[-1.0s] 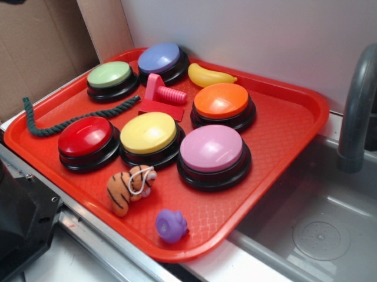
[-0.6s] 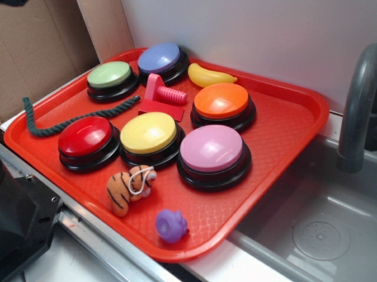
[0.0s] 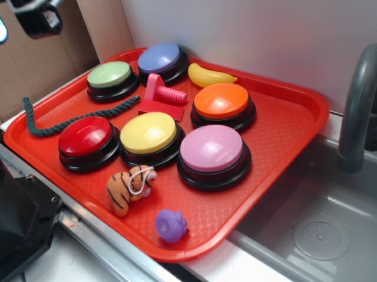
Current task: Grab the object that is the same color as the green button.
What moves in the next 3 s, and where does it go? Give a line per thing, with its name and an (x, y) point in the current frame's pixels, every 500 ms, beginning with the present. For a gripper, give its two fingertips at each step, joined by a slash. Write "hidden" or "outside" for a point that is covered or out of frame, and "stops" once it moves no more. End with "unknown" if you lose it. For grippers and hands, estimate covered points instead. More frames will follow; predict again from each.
dark green rope: (72, 121) (72, 121) (72, 121) (72, 121) (72, 121) (80, 120) (84, 119)
robot's right gripper: (7, 42)/(50, 34) (13, 87)/(58, 72) (20, 112)/(59, 93) (19, 128)/(56, 110) (27, 128)/(62, 110) (38, 126)/(72, 107) (45, 122)/(69, 110)

